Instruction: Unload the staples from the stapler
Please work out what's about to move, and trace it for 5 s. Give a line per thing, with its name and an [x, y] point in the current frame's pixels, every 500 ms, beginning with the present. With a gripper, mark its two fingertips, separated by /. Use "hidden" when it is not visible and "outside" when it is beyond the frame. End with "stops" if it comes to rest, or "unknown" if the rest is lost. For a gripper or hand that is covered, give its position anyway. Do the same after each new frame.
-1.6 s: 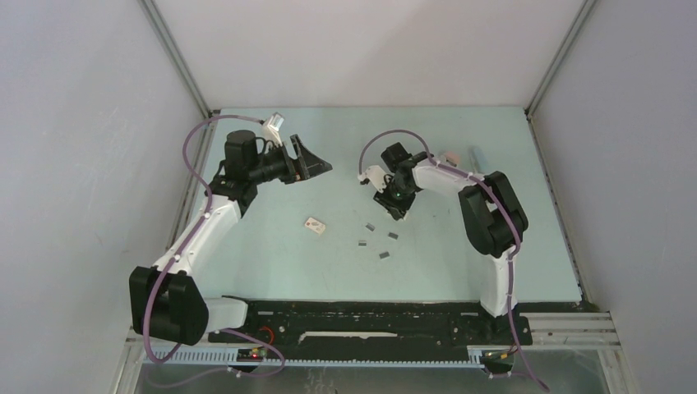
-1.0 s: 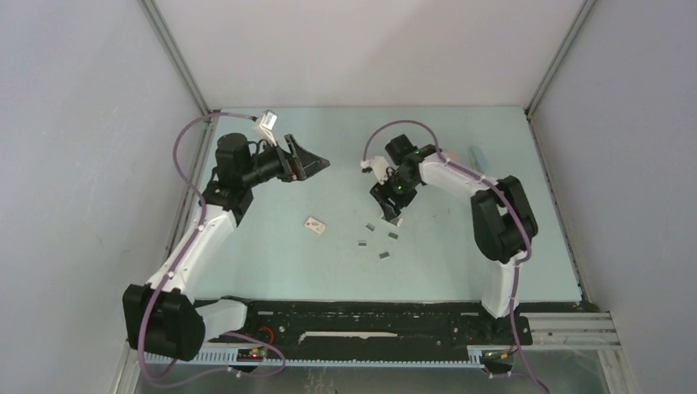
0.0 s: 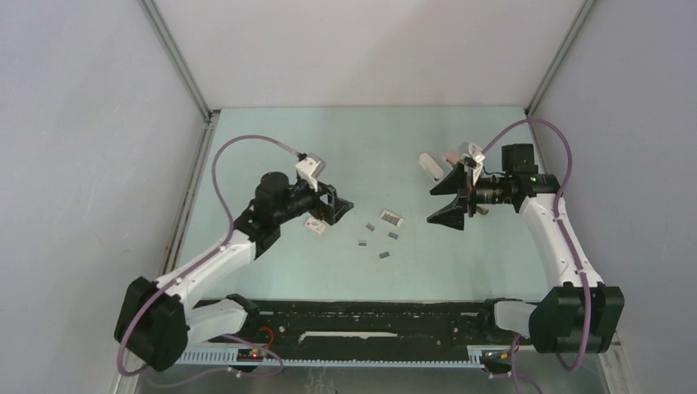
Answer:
robot's left gripper: [332, 190]/[352, 204] [341, 221]/[359, 240] [354, 235]/[362, 252] [359, 240]/[362, 254] [361, 235]/[363, 248] [364, 237]/[365, 244] [366, 239]/[367, 242] [364, 237]/[365, 241] [362, 238]/[363, 240] [370, 233]/[371, 235] [376, 233]/[377, 233]
robot's right gripper: [428, 217]/[430, 192] [423, 226]/[425, 201] [423, 225]/[425, 202] [418, 228]/[419, 205] [420, 229]/[420, 205] [421, 228]/[422, 205] [423, 227]/[423, 204] [423, 227]/[423, 204] [423, 227]/[424, 203] [422, 229]/[423, 205] [419, 240]/[418, 215]

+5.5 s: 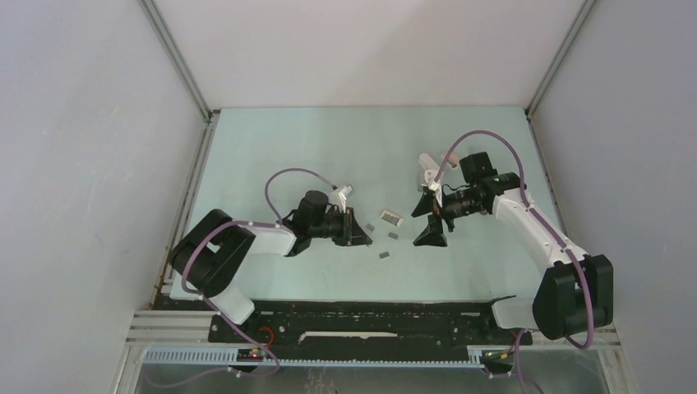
robot's left gripper: [370, 240]/[371, 240] [363, 246]/[365, 246] [361, 241]/[363, 241] [360, 240]/[363, 241] [354, 238]/[359, 238] [327, 217]/[339, 222] [299, 215]/[322, 222] [272, 202]/[302, 214] [264, 204]/[294, 214] stops
robot's right gripper: [413, 243]/[412, 216] [413, 242]/[412, 216] [414, 242]/[412, 216] [414, 243]/[412, 216] [414, 243]/[412, 217] [408, 264]/[397, 236] [393, 259]/[384, 240] [386, 259]/[381, 248] [385, 258]/[382, 253] [384, 257]/[384, 255] [392, 226]/[391, 224]

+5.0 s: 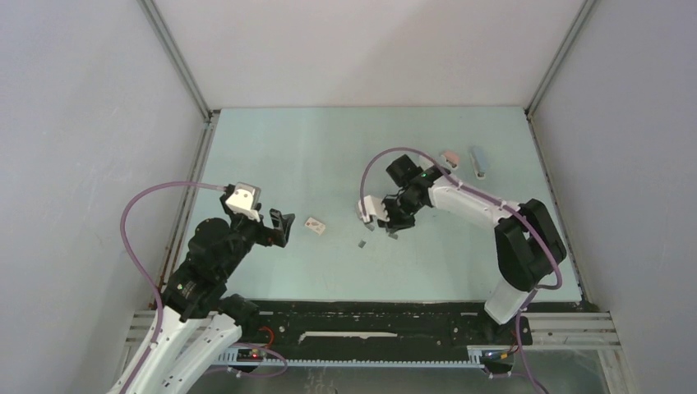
robot's right gripper: [391, 230]/[390, 228] [395, 202]/[394, 200] [390, 212]/[388, 210] [389, 216]/[388, 215] stops

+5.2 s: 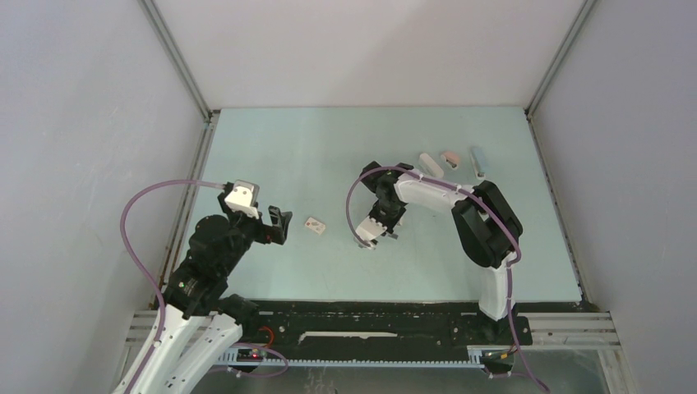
robot's left gripper: [259, 203]/[290, 212] [259, 203]/[290, 212] [259, 203]/[290, 212] [275, 207]/[303, 216] [354, 228]/[362, 229] [385, 216]/[386, 216] [389, 228]/[389, 228] [384, 224]/[384, 224] [383, 218]/[383, 218] [357, 198]/[369, 199] [275, 180]/[306, 188]
robot's right gripper: [390, 220]/[388, 219] [388, 221]/[387, 220] [390, 217]/[388, 216] [393, 210]/[392, 209] [412, 204]/[412, 202] [414, 202]/[414, 201] [415, 201]/[416, 200] [415, 201]/[416, 200] [417, 204]/[417, 202] [406, 217]/[406, 216] [391, 206]/[391, 204]

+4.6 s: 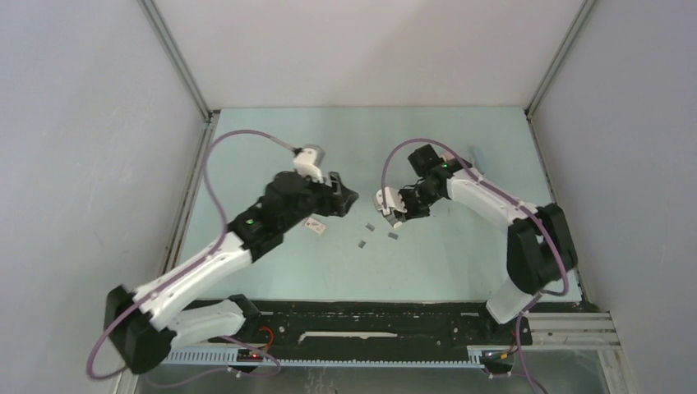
robot's left gripper: [334, 190]/[356, 194] [274, 186]/[304, 195] [271, 189]/[302, 199] [271, 189]/[301, 199] [271, 189]/[301, 199] [271, 189]/[301, 199] [271, 189]/[301, 199] [271, 189]/[301, 199] [273, 189]/[303, 199] [277, 189]/[306, 200] [324, 213]/[345, 219]
robot's right gripper: [402, 218]/[401, 217] [391, 207]/[390, 206] [393, 214]/[392, 213] [392, 217]/[391, 215] [392, 215]/[391, 214] [390, 214]/[389, 213] [390, 215]/[389, 214] [390, 217]/[388, 214] [391, 218]/[387, 213] [390, 211]/[390, 210] [404, 223]/[404, 222]

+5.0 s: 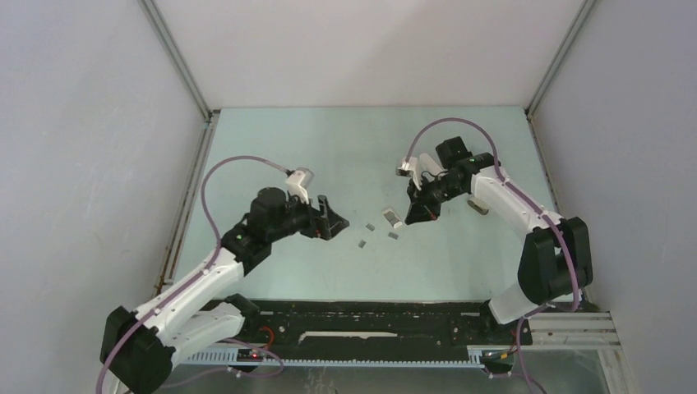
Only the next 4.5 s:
robot's left gripper: [327, 216]/[347, 222] [336, 220]/[354, 223] [331, 226]/[349, 228] [330, 226]/[348, 228] [332, 226]/[351, 229] [341, 232]/[360, 236] [355, 227]/[374, 233] [354, 230]/[372, 236] [341, 230]/[360, 235] [342, 229]/[360, 235]
robot's right gripper: [405, 223]/[405, 222] [395, 229]/[395, 229] [384, 227]/[384, 227] [389, 226]/[389, 226] [394, 228]/[394, 228] [400, 218]/[400, 218] [404, 219]/[404, 218] [392, 232]/[392, 232] [393, 230]/[393, 230] [398, 226]/[398, 226]

